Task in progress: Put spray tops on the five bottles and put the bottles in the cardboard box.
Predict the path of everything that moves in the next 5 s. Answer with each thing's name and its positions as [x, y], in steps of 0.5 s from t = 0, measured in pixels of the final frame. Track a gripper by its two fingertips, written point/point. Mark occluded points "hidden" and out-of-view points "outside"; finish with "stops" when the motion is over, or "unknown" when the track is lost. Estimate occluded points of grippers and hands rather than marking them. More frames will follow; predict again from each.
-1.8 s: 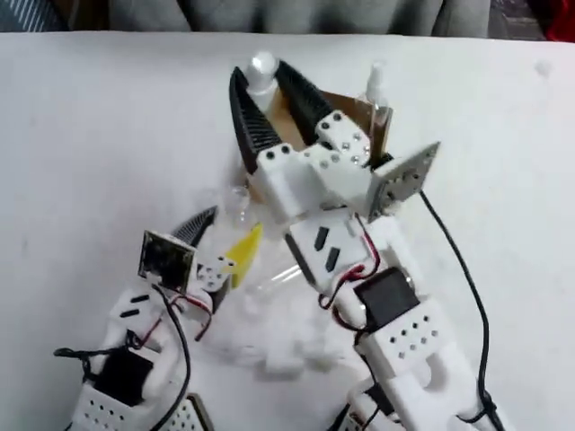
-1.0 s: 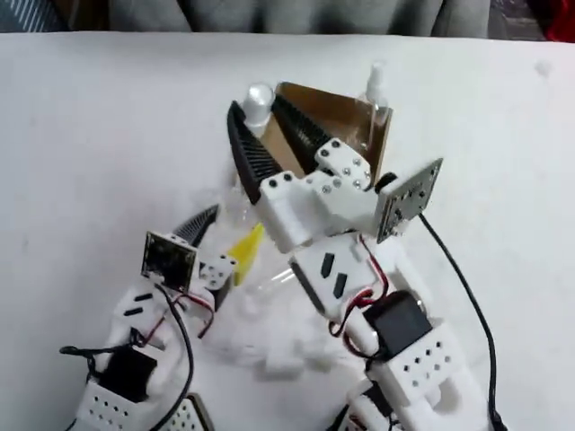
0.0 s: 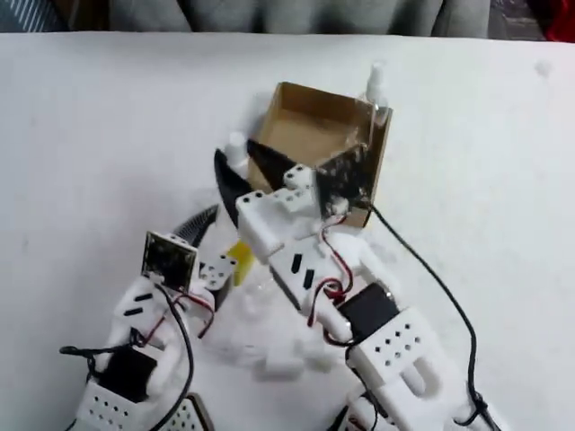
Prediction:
white spray top: [237, 154] [247, 170] [244, 184] [245, 185] [245, 184] [244, 183] [228, 129] [211, 75] [259, 59] [300, 67] [296, 69]
clear plastic bottle: [230, 228] [230, 228] [230, 228] [230, 228] [230, 228] [230, 226] [227, 177] [225, 128] [262, 103] [298, 108] [292, 108]
left gripper: [218, 205]/[262, 222] [218, 205]/[262, 222] [218, 205]/[262, 222] [218, 205]/[262, 222] [218, 205]/[262, 222] [217, 205]/[262, 221] [208, 151]/[257, 164] [198, 98]/[252, 108] [241, 80]/[288, 87] [282, 83]/[323, 92] [278, 84]/[316, 92]
right gripper: [217, 149]/[249, 140] [225, 164]/[258, 153] [223, 138]/[250, 126] [275, 174]/[287, 173] [255, 199]/[268, 196] [285, 218]/[298, 214] [357, 242]/[368, 239] [429, 265]/[438, 265] [429, 273]/[438, 273] stops

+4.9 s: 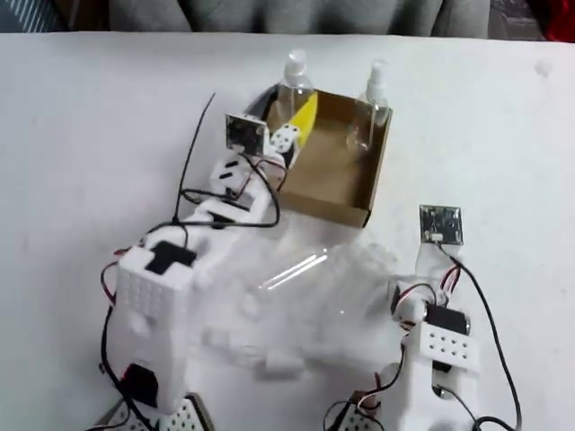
white spray top: [296, 69] [296, 70] [295, 71] [291, 73] [292, 77] [294, 78] [294, 80] [287, 96] [278, 115] [285, 109] [296, 98]
clear plastic bottle: [293, 108] [290, 108] [289, 109] [289, 109] [288, 112] [290, 113] [290, 115] [288, 121] [285, 129] [287, 128] [291, 124]
left gripper: [279, 84]/[316, 92] [277, 85]/[315, 93] [275, 86]/[313, 94] [274, 87]/[313, 94] [274, 92]/[313, 99] [276, 93]/[315, 100] [274, 96]/[315, 101] [272, 101]/[319, 106] [268, 107]/[324, 112] [271, 105]/[325, 112] [276, 102]/[325, 110]

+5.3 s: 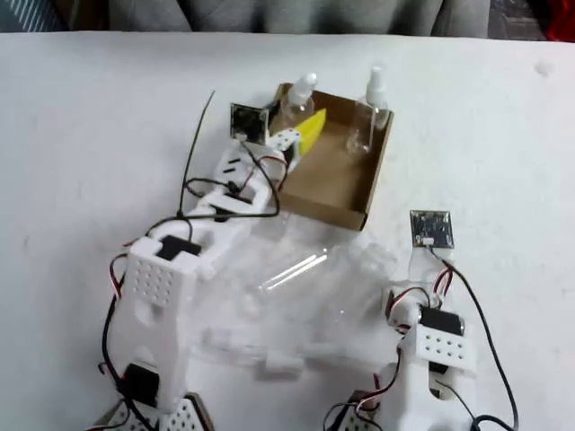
white spray top: [302, 91] [305, 90] [308, 88] [308, 89] [308, 89] [308, 88] [308, 88] [308, 88] [308, 88] [307, 86] [299, 78]
left gripper: [279, 101]/[325, 109] [277, 99]/[324, 107] [274, 115]/[324, 125] [261, 152]/[311, 165] [228, 174]/[268, 184] [191, 191]/[219, 195] [154, 208]/[169, 207] [150, 216]/[163, 215] [155, 222]/[166, 221] stops
right gripper: [420, 280]/[429, 280] [420, 280]/[429, 280] [420, 279]/[429, 279] [420, 279]/[429, 279] [424, 276]/[433, 276] [430, 272]/[439, 272] [436, 268]/[445, 268] [427, 237]/[436, 237] [412, 200]/[421, 200] [393, 179]/[402, 179] [378, 177]/[387, 177]

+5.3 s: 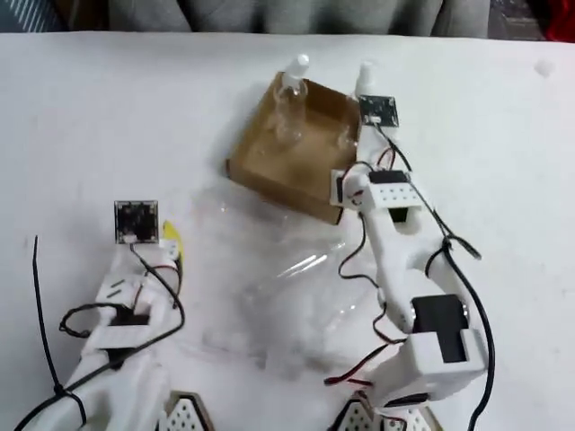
white spray top: [295, 73] [294, 82] [293, 92] [289, 94] [286, 97] stops
clear plastic bottle: [289, 112] [287, 118] [285, 127] [282, 131] [279, 135] stops
cardboard box: [304, 148] [304, 152] [304, 160] [302, 162] [301, 164] stops
clear bottle with spray top: [358, 110] [355, 112] [352, 115] [349, 116] [346, 118] stops
clear plastic bottle: [243, 215] [241, 218] [237, 224] [235, 229] [232, 235] [230, 240] [227, 243] [223, 249] [219, 252] [217, 256] [213, 254]
left gripper: [155, 222]/[166, 221] [155, 222]/[166, 221] [155, 222]/[166, 221] [155, 222]/[166, 221] [155, 222]/[166, 221] [155, 222]/[166, 221] [155, 222]/[166, 221] [155, 222]/[167, 221] [153, 241]/[166, 240] [155, 244]/[169, 243] [157, 239]/[171, 237]
right gripper: [368, 175]/[377, 175] [368, 175]/[377, 175] [367, 176]/[376, 175] [366, 176]/[375, 174] [365, 175]/[374, 173] [365, 172]/[374, 170] [355, 168]/[364, 164] [291, 198]/[299, 192] [256, 220]/[262, 212] [266, 209]/[273, 202] [255, 210]/[262, 203]

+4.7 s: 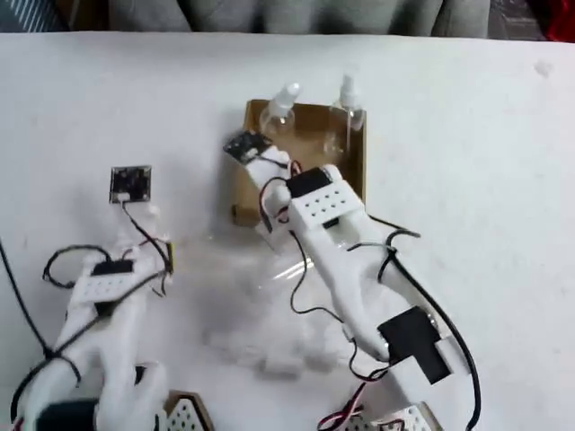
clear plastic bottle: [217, 257] [210, 251] [208, 241] [208, 234] [208, 228] [208, 225] [208, 224] [192, 223] [161, 219] [140, 215] [124, 212]
left gripper: [156, 244]/[170, 242] [158, 236]/[172, 233] [155, 226]/[170, 228] [163, 200]/[198, 207] [169, 178]/[221, 189] [173, 173]/[221, 189] [179, 179]/[219, 200] [170, 185]/[202, 201] [147, 187]/[176, 199] [126, 189]/[157, 192] [110, 190]/[141, 187]
right gripper: [275, 201]/[282, 195] [242, 215]/[249, 208] [246, 216]/[253, 209] [253, 216]/[260, 209] [261, 215]/[269, 207] [275, 207]/[283, 200] [279, 209]/[287, 201] [281, 214]/[290, 207] [273, 242]/[283, 230] [247, 294]/[255, 275] [225, 337]/[232, 314]

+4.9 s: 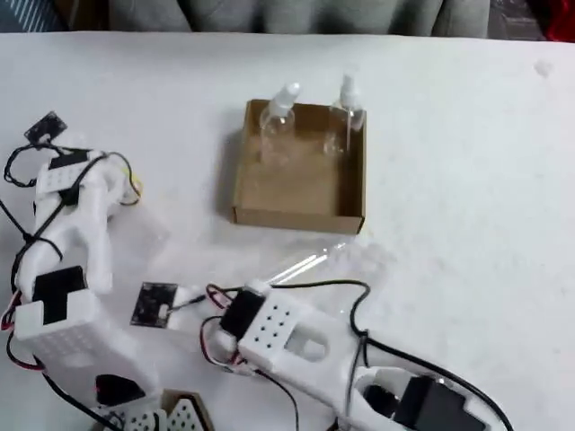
right gripper: [226, 336]/[233, 311] [224, 343]/[228, 326] [231, 320]/[236, 309] [251, 281]/[257, 272] [362, 243]/[372, 238] [475, 251]/[486, 253] [495, 256]/[506, 259] [491, 262]/[502, 265] [489, 266]/[500, 268] [485, 263]/[496, 265] [494, 258]/[505, 260]

